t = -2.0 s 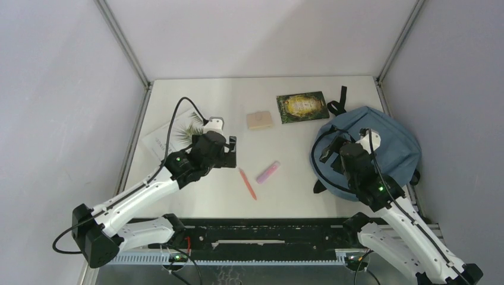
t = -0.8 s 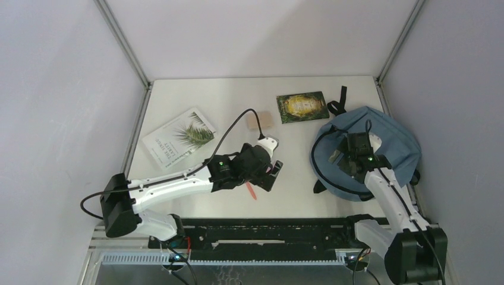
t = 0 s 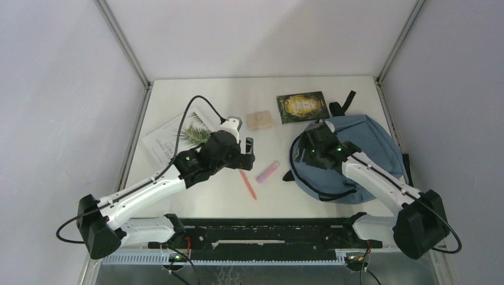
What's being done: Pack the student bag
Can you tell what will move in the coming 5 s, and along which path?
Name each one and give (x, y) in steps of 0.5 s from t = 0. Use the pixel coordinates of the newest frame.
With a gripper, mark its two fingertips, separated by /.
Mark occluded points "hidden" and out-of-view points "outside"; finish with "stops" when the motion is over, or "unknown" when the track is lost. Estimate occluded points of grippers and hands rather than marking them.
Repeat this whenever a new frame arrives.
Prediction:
blue backpack: (349, 158) (349, 158) (349, 158) (349, 158) (350, 158) (351, 159) (351, 161) (343, 167) (343, 172) stops
robot's left gripper: (231, 153)/(253, 157) (234, 157)/(255, 159) (239, 160)/(260, 163) (242, 162)/(262, 166) (255, 168)/(274, 172) (285, 172)/(302, 174) (298, 171)/(298, 171) (288, 162)/(288, 162) (267, 134)/(285, 137) (177, 154)/(194, 140) (151, 172)/(163, 154)
robot's right gripper: (295, 159)/(312, 163) (304, 173)/(304, 173) (299, 172)/(309, 171) (304, 169)/(304, 169) (325, 153)/(325, 153) (333, 153)/(333, 153) (335, 156)/(335, 156) (340, 159)/(340, 159) (320, 166)/(337, 174) (302, 159)/(320, 165) (301, 157)/(319, 164)

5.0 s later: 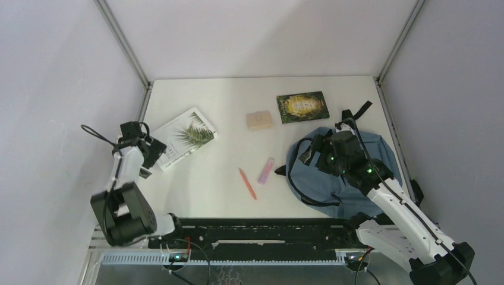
white book with palm leaf: (180, 139) (186, 133) (191, 130) (191, 130) (191, 131) (184, 136) (185, 136) (184, 138) (183, 159) (181, 161) (188, 157)
robot's left gripper: (151, 172)/(163, 154) (170, 159)/(170, 159) (172, 156)/(184, 147) (197, 105)/(212, 99) (202, 116)/(220, 115) (210, 161)/(224, 165) (199, 90)/(216, 85) (203, 113)/(218, 105) (216, 157)/(235, 157) (155, 156)/(171, 140) (162, 166)/(176, 151)
robot's right gripper: (301, 157)/(319, 164) (304, 156)/(322, 163) (299, 156)/(317, 163) (299, 157)/(317, 164) (304, 161)/(322, 168) (297, 161)/(315, 168) (297, 163)/(314, 169) (303, 169)/(321, 176) (299, 168)/(317, 175) (292, 166)/(309, 172) (291, 162)/(309, 167)

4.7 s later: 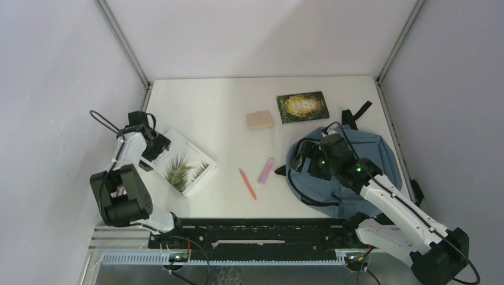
white book with palm leaf: (180, 161) (196, 154) (203, 151) (208, 148) (208, 144) (207, 141) (207, 136) (204, 133) (202, 133) stops
robot's left gripper: (153, 167)/(166, 151) (178, 157)/(195, 146) (185, 151)/(203, 141) (188, 166)/(201, 151) (192, 155)/(204, 140) (186, 153)/(199, 138) (172, 156)/(187, 139) (189, 180)/(196, 161) (193, 170)/(195, 151) (195, 166)/(195, 148) (195, 164)/(196, 146)
robot's right gripper: (291, 166)/(309, 171) (289, 144)/(306, 150) (238, 123)/(255, 125) (226, 145)/(241, 147) (228, 150)/(230, 150) (229, 146)/(229, 146) (227, 134)/(227, 134) (223, 133)/(223, 133) (220, 135)/(220, 135) (218, 135)/(218, 135) (215, 136)/(215, 136)

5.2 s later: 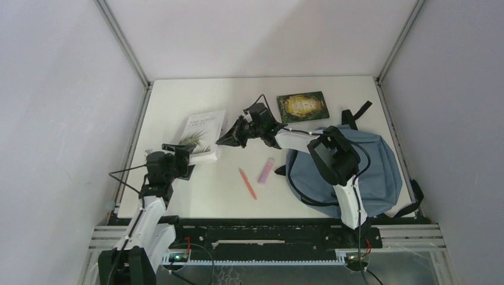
blue backpack: (343, 172) (343, 172) (343, 172) (343, 172) (343, 172) (342, 172) (342, 172) (341, 172) (336, 174) (332, 174) (332, 174)
white book with palm leaf: (201, 136) (202, 137) (200, 139) (194, 124) (211, 116) (236, 132) (240, 135) (264, 160) (291, 166) (313, 164) (324, 169)
robot's left gripper: (193, 163)/(194, 146) (187, 152)/(188, 142) (191, 151)/(192, 141) (184, 134)/(185, 133) (198, 122)/(199, 121) (215, 132)/(216, 131) (219, 135)/(220, 134) (241, 156)/(242, 156) (272, 164)/(273, 163) (303, 160)/(304, 159) (323, 167)/(325, 165)
robot's right gripper: (217, 142)/(217, 142) (217, 146)/(217, 146) (214, 150)/(214, 150) (221, 146)/(228, 151) (281, 151)/(301, 152) (282, 164)/(301, 164) (297, 161)/(297, 161) (308, 151)/(308, 151) (302, 150)/(302, 150) (300, 146)/(300, 146) (301, 143)/(301, 143)

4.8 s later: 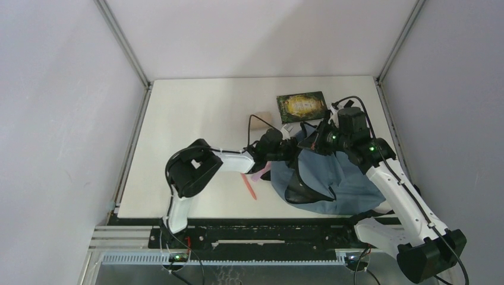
robot's left gripper: (316, 163)/(317, 162) (315, 176)/(326, 168) (305, 170)/(322, 169) (287, 166)/(304, 172) (280, 168)/(295, 178) (286, 172)/(289, 174) (281, 165)/(292, 172) (280, 164)/(294, 174) (279, 168)/(290, 176) (284, 164)/(284, 164) (278, 141)/(278, 141)
robot's right gripper: (300, 144)/(300, 144) (302, 142)/(302, 142) (306, 141)/(306, 141) (311, 141)/(311, 141) (311, 141)/(311, 141) (312, 142)/(312, 142) (315, 141)/(315, 141) (323, 138)/(323, 138) (326, 138)/(326, 138) (328, 138)/(328, 138) (331, 142)/(331, 142)

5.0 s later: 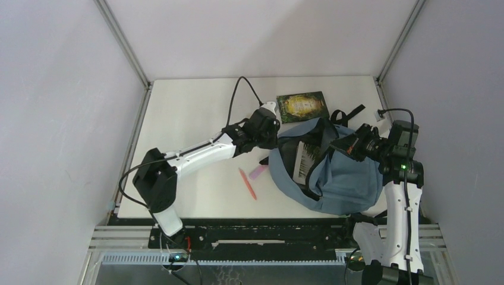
blue backpack: (328, 168) (331, 172) (332, 177) stops
white book with palm leaf: (322, 169) (328, 173) (330, 176) hidden hidden hidden hidden hidden hidden hidden hidden
green and gold book: (302, 107) (302, 107) (302, 107) (302, 107) (302, 107) (302, 107) (302, 107) (302, 107) (302, 107) (298, 108) (258, 112)
tan wallet: (259, 120) (259, 120) (259, 120) (259, 120) (259, 120) (259, 120) (261, 124) (264, 129) (265, 135) stops
robot's left gripper: (278, 142)/(278, 142) (289, 152)/(289, 152) (283, 155)/(298, 158) (255, 133)/(270, 133) (239, 137)/(254, 135) (243, 119)/(258, 115) (254, 114)/(267, 109) (256, 131)/(268, 128) (251, 145)/(266, 144) (225, 135)/(240, 131) (210, 140)/(224, 133)
robot's right gripper: (331, 142)/(331, 142) (332, 146)/(332, 146) (317, 166)/(323, 170) (307, 138)/(320, 145) (306, 105)/(319, 114) (299, 103)/(311, 111) (306, 120)/(319, 127) (318, 103)/(330, 112) (319, 93)/(332, 102) (309, 93)/(322, 104) (267, 100)/(280, 108)

